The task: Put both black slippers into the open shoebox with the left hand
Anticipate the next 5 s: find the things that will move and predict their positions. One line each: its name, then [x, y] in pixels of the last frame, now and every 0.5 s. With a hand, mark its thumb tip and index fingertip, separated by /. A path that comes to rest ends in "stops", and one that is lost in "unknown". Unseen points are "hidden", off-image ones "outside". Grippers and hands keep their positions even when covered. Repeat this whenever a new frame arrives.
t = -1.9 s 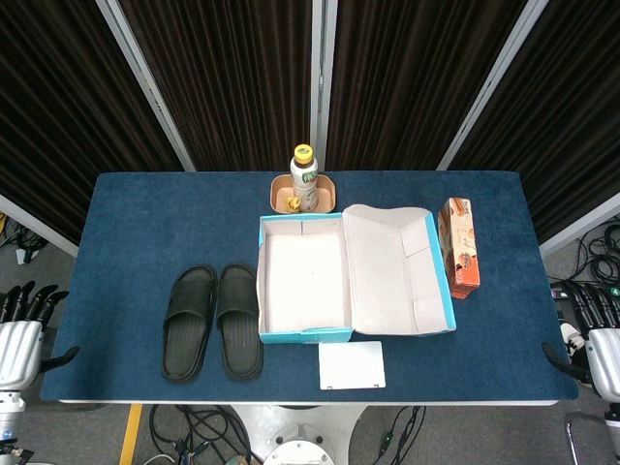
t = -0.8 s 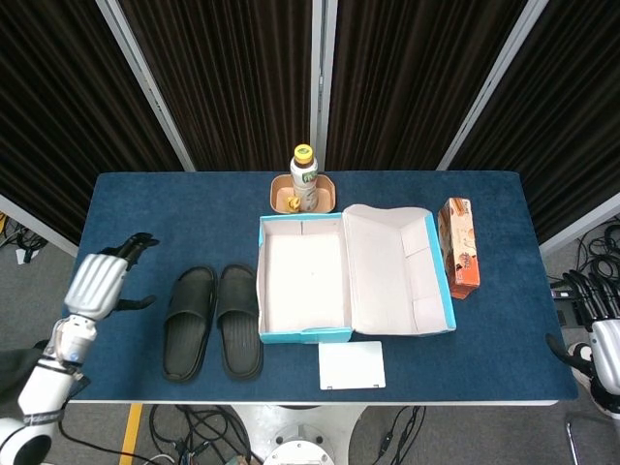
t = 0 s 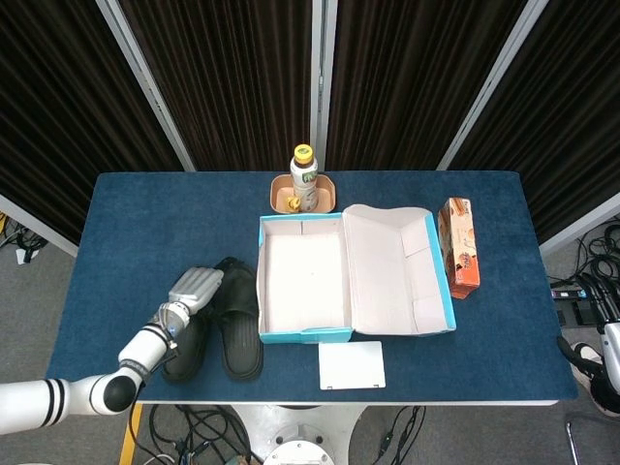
black slipper: [239, 321] [239, 321] [235, 318] [220, 277] [274, 264] [315, 263] [324, 266] [325, 270] [324, 274] stops
left robot hand: [219, 310]/[239, 264] [227, 308]/[245, 270] [221, 304]/[238, 269] [203, 270]/[214, 228] [254, 256]/[266, 211] [294, 254]/[308, 210] [305, 258]/[315, 215] [305, 264]/[313, 221] [303, 271]/[311, 228] [302, 273]/[310, 230] [307, 276]/[313, 226]

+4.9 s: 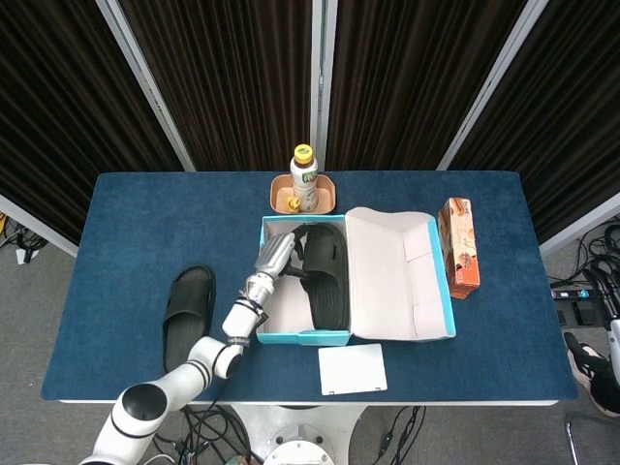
black slipper: [189, 323] [189, 323] [189, 323] [189, 323] [188, 323] [182, 317] [214, 275] [261, 249] [286, 255] [287, 266] [286, 272]
left robot hand: [307, 276]/[312, 229] [304, 275]/[315, 215] [232, 288]/[241, 225] [173, 305]/[183, 244] [170, 317]/[187, 273] [165, 309]/[177, 271] [194, 270]/[202, 227] [240, 247]/[249, 203] [267, 254]/[277, 210] [269, 265]/[277, 223] [269, 271]/[276, 231]
right robot hand: [567, 334]/[585, 271] [566, 334]/[584, 271] [557, 332]/[571, 269] [547, 328]/[558, 265] [543, 327]/[554, 264] [546, 327]/[558, 264] [547, 328]/[558, 264] [549, 330]/[560, 266] stops

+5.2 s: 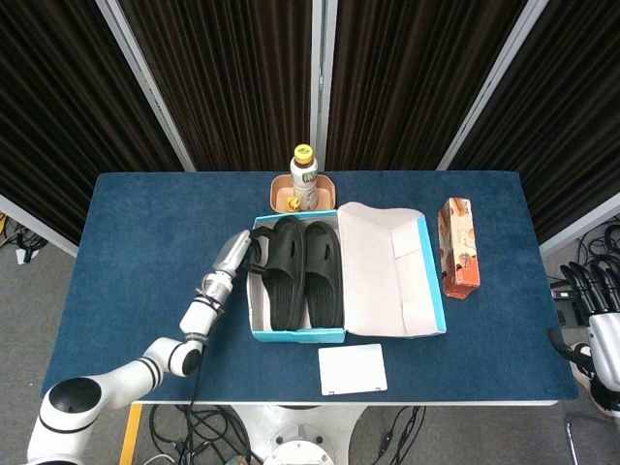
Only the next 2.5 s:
left robot hand: [268, 273]/[275, 233] [270, 280]/[278, 232] [274, 280]/[283, 222] [271, 278]/[287, 227] [276, 279]/[295, 234] [268, 275]/[280, 228]

